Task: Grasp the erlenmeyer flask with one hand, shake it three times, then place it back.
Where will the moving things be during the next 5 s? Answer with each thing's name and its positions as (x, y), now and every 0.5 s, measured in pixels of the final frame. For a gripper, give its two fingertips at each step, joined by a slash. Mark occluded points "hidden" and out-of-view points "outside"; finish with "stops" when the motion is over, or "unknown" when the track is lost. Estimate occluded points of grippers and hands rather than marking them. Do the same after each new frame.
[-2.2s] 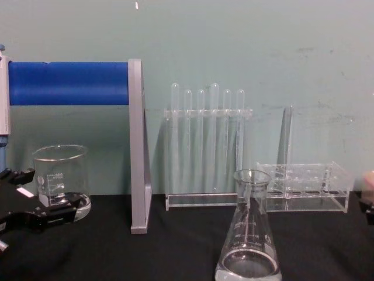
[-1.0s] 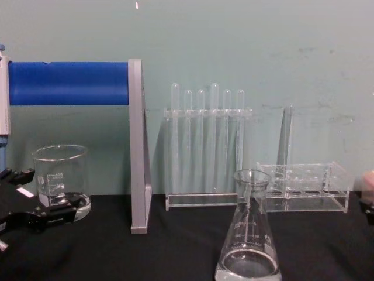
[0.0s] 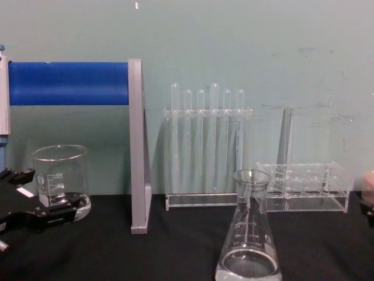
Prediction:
glass erlenmeyer flask: (249, 235) (249, 235) (249, 235) (249, 235) (249, 235) (249, 235) (249, 235) (249, 235) (249, 235) (256, 211) (262, 188)
right gripper: (362, 206)/(373, 179) (355, 221)/(373, 195) (335, 230)/(360, 204) (293, 227)/(325, 203) (252, 225)/(290, 201) (226, 213)/(265, 193) (218, 200)/(257, 181) (220, 196)/(253, 180) (223, 194)/(250, 181) (230, 168)/(256, 157) (237, 142)/(262, 133)

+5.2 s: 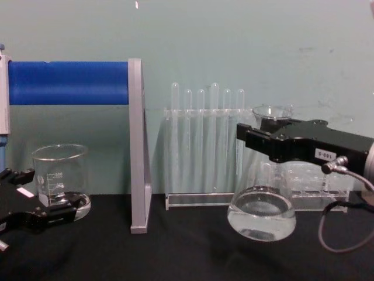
glass erlenmeyer flask: (265, 179) (262, 179) (219, 196) (202, 203) (215, 198) (272, 180) (298, 176) (264, 189) (226, 204) (220, 208) (267, 188)
right gripper: (240, 131)/(264, 124) (238, 132)/(262, 124) (193, 142)/(220, 133) (173, 148)/(200, 138) (186, 145)/(212, 136) (247, 133)/(271, 126) (274, 132)/(298, 125) (240, 141)/(264, 134) (199, 152)/(224, 144) (190, 156)/(216, 147) (242, 142)/(265, 135)

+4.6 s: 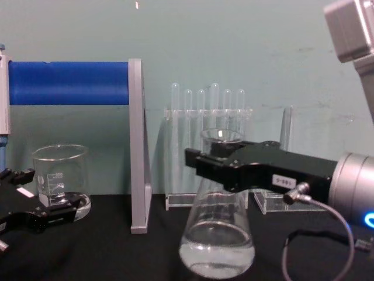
glass erlenmeyer flask: (219, 209) (279, 183) (312, 175) (287, 181) (237, 196) (226, 201) (256, 188) (286, 174) (291, 173) (274, 179) (256, 187)
right gripper: (189, 157)/(214, 148) (255, 139)/(278, 131) (289, 132)/(313, 126) (265, 136)/(288, 129) (211, 146)/(236, 138) (198, 150)/(223, 141) (230, 140)/(254, 132) (262, 130)/(286, 123) (268, 130)/(292, 123) (251, 134)/(275, 126) (232, 140)/(256, 132)

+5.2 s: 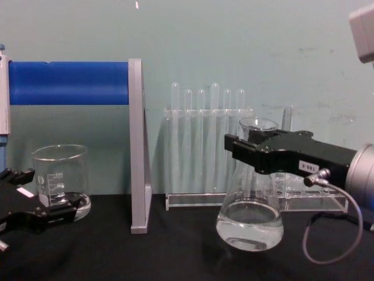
glass erlenmeyer flask: (252, 189) (245, 214) (242, 228) (242, 233) (242, 236) stops
right gripper: (228, 142)/(252, 135) (221, 166)/(245, 156) (217, 183)/(241, 171) (216, 192)/(240, 179) (215, 196)/(239, 183) (213, 197)/(241, 182) (213, 200)/(247, 182) (218, 206)/(255, 186) (223, 212)/(263, 191) (264, 215)/(303, 194) (297, 211)/(337, 188)

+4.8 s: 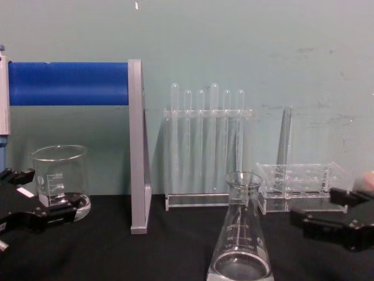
right gripper: (293, 217)/(333, 195) (301, 202)/(343, 178) (309, 186)/(353, 160) (316, 174)/(361, 146) stops

